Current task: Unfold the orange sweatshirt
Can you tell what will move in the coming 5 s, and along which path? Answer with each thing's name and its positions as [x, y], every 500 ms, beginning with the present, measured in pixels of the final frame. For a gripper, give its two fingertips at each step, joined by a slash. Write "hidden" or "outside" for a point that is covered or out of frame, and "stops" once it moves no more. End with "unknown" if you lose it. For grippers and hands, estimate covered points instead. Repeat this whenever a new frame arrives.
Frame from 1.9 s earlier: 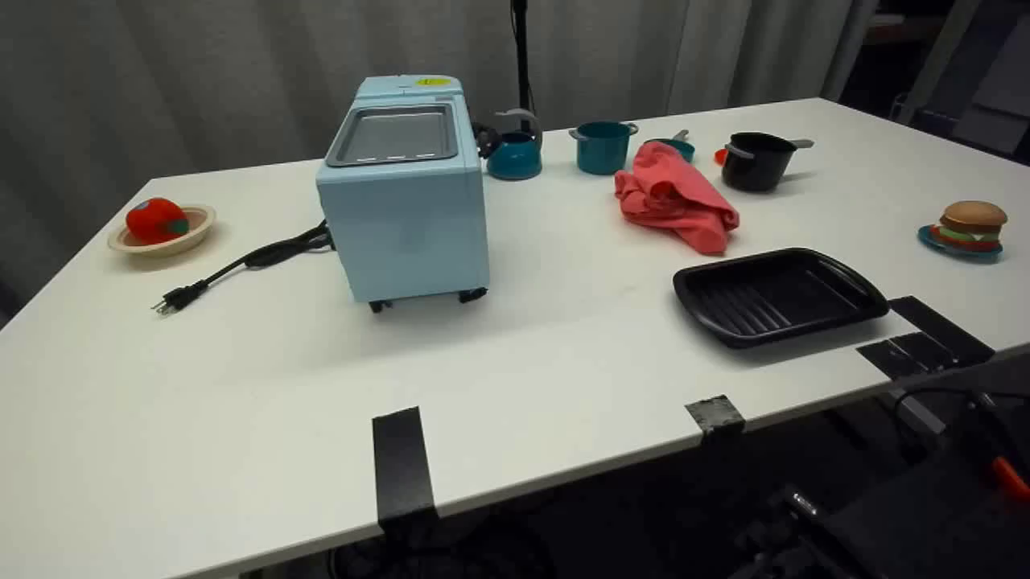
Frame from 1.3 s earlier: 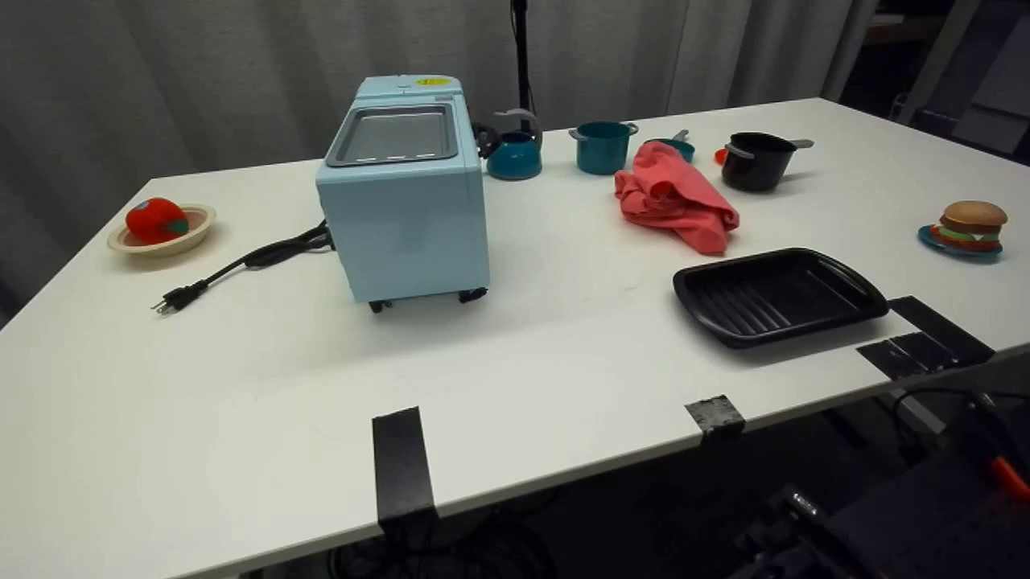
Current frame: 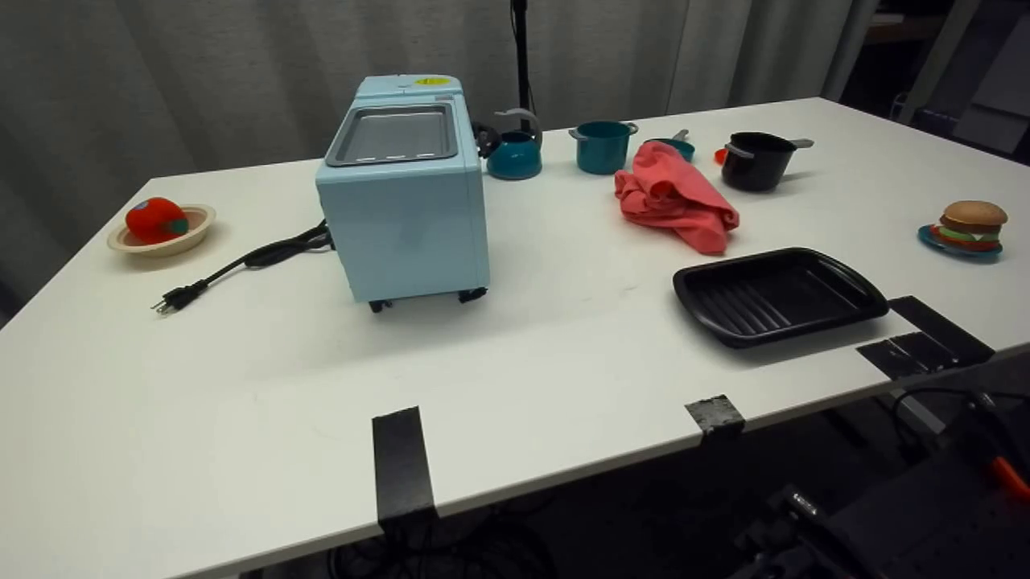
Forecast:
orange-red sweatshirt: [676, 196] [676, 196] [676, 196] [676, 196] [676, 196] [676, 197] [676, 198] [675, 196] [679, 194] [697, 192] [703, 192]
gripper: outside outside [789, 5]/[718, 5] [771, 40]/[703, 41] [720, 116]/[663, 120] [688, 159]/[637, 166] [674, 179]/[638, 185] [657, 163]/[649, 165] [685, 151]/[682, 152] [770, 167]/[761, 170] [800, 149]/[754, 164]

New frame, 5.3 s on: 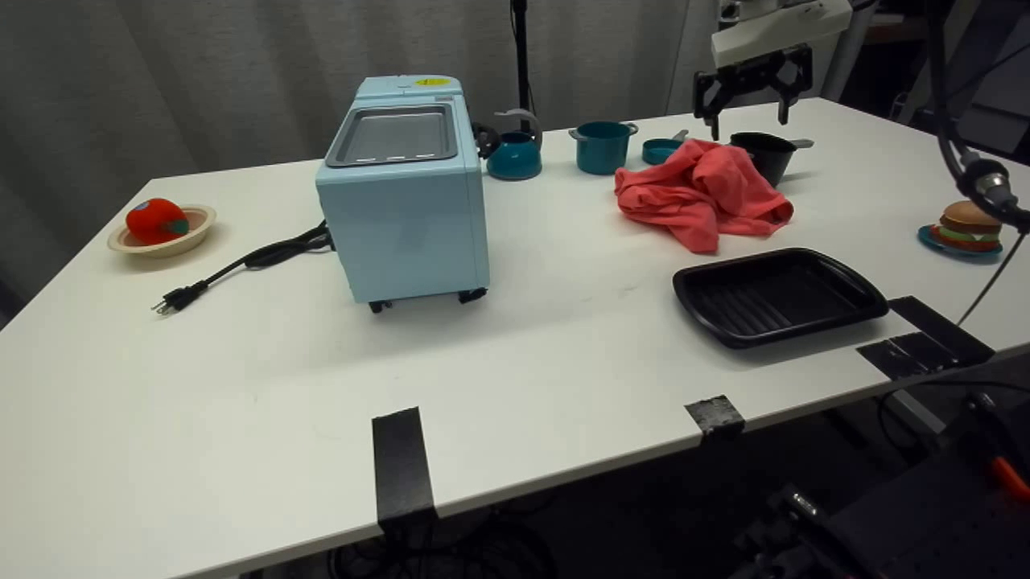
orange-red sweatshirt: [703, 193] [703, 194] [703, 194] [703, 194] [703, 182] [702, 164] [705, 117] [710, 53] [685, 62] [652, 89] [653, 152]
gripper: [779, 121]/[717, 137] [714, 135]/[657, 139] [694, 161]/[645, 165] [677, 167]/[660, 168] [687, 123]/[686, 123] [713, 86]/[711, 86] outside outside outside outside [692, 57]/[691, 57]

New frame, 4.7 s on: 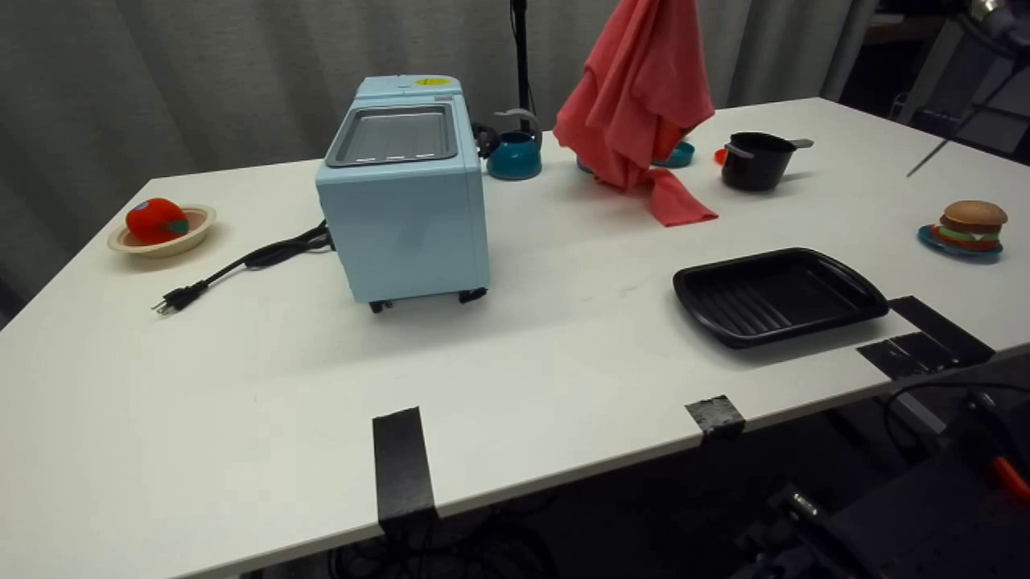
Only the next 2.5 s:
orange-red sweatshirt: [641, 98] [656, 167] [662, 184] stops
gripper: outside [712, 98]/[707, 98] [749, 126]/[709, 128] [785, 58]/[717, 60] outside outside

